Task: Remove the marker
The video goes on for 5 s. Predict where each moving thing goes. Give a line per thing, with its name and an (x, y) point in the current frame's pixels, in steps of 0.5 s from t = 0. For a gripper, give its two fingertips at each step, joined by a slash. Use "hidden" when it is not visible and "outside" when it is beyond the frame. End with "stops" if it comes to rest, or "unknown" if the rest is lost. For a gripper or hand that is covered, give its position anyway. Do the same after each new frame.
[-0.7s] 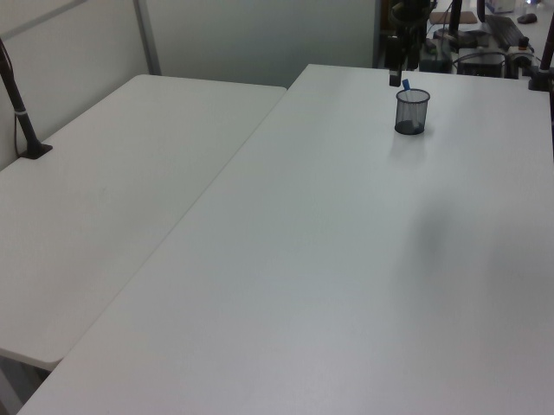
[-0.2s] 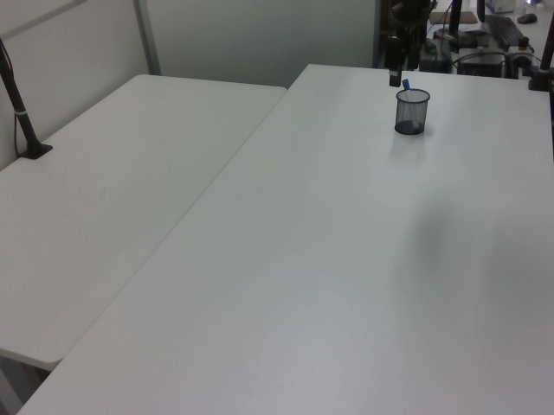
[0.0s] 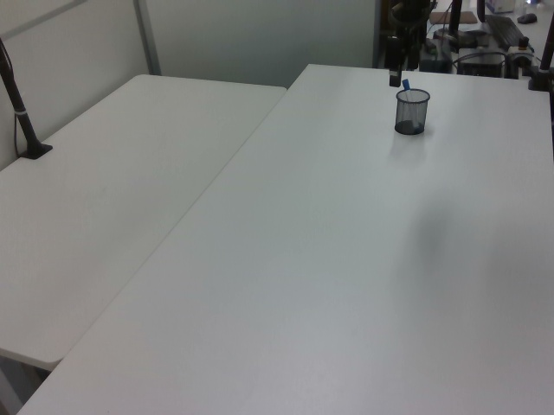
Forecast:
blue and white marker: (411, 104) (411, 104) (411, 104) (411, 104) (411, 104) (412, 104) (413, 104) (413, 104) (417, 103) (418, 89) (406, 83)
black mesh pen holder: (411, 112) (411, 112) (411, 112) (411, 112) (411, 112) (412, 112) (412, 112) (412, 112) (419, 109) stops
gripper: (412, 69)/(396, 85) (416, 61)/(398, 76) (413, 58)/(391, 69) (409, 62)/(392, 70) (409, 75)/(393, 83) (406, 78)/(394, 85) (409, 75)/(395, 84) (409, 81)/(399, 88) (409, 83)/(405, 86) (408, 72)/(404, 74) (395, 43)/(391, 46)

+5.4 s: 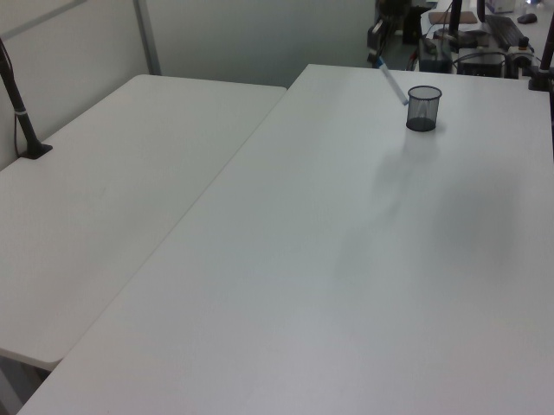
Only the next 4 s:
blue and white marker: (392, 81) (406, 123) (406, 155) (407, 153) (412, 140) (415, 131) stops
gripper: (375, 62)/(372, 64) (384, 110)/(382, 114) (386, 140)/(383, 145) (379, 123)/(370, 142) (381, 98)/(366, 118) (402, 75)/(385, 94) (408, 70)/(389, 88) stops

